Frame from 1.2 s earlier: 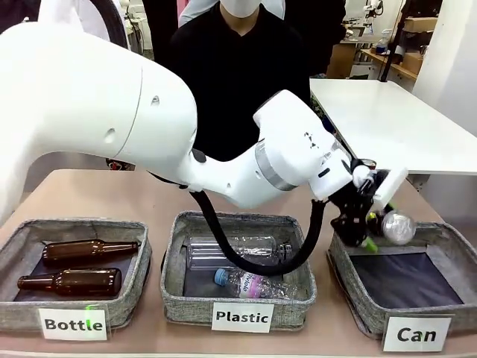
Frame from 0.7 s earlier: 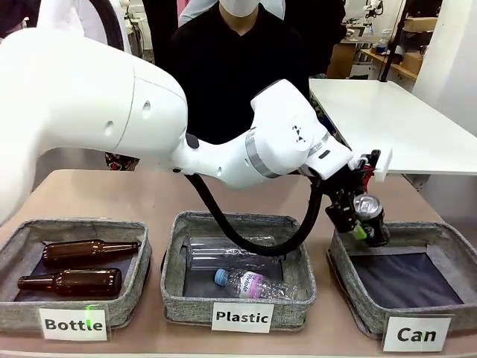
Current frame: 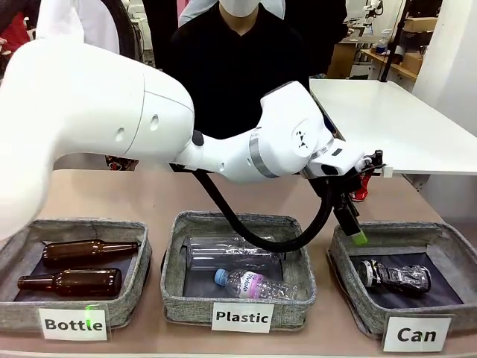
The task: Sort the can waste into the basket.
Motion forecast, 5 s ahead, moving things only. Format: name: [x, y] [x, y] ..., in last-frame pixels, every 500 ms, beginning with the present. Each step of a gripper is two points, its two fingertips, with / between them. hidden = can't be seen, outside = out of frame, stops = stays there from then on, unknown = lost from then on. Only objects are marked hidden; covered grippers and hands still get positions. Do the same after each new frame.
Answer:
robot's left gripper: [367, 241]/[362, 216] [351, 186]/[348, 176] [235, 134]/[236, 141] [107, 146]/[100, 168] [65, 150]/[62, 180] [76, 149]/[71, 178] stops
robot's right gripper: outside outside outside [419, 201]/[425, 159] [401, 189]/[409, 146] [403, 192]/[411, 149] [404, 193]/[397, 173] [411, 182]/[394, 183] [422, 174]/[409, 174] [398, 168]/[403, 172] [383, 176]/[382, 181]

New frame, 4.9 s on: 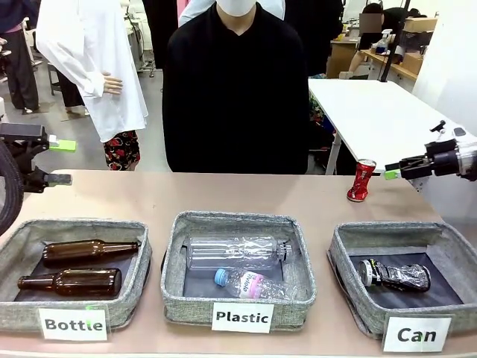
crushed black can: [394, 276] [394, 276] [394, 276] [394, 276] [394, 276] [394, 276] [394, 276] [394, 276] [394, 276] [391, 272] [387, 267]
crushed red can: [361, 181] [361, 181] [361, 181] [361, 181] [366, 181] [386, 183] [406, 184] [443, 211] [449, 223] [439, 257] [432, 288]
robot's right gripper: [385, 173]/[385, 178] [376, 185]/[375, 190] [363, 185]/[361, 189] [352, 184]/[350, 187] [347, 186]/[347, 187] [348, 178]/[348, 178] [364, 171]/[364, 171] [439, 250]/[439, 250] [429, 238]/[456, 260] [424, 233]/[456, 260] [417, 228]/[448, 253]

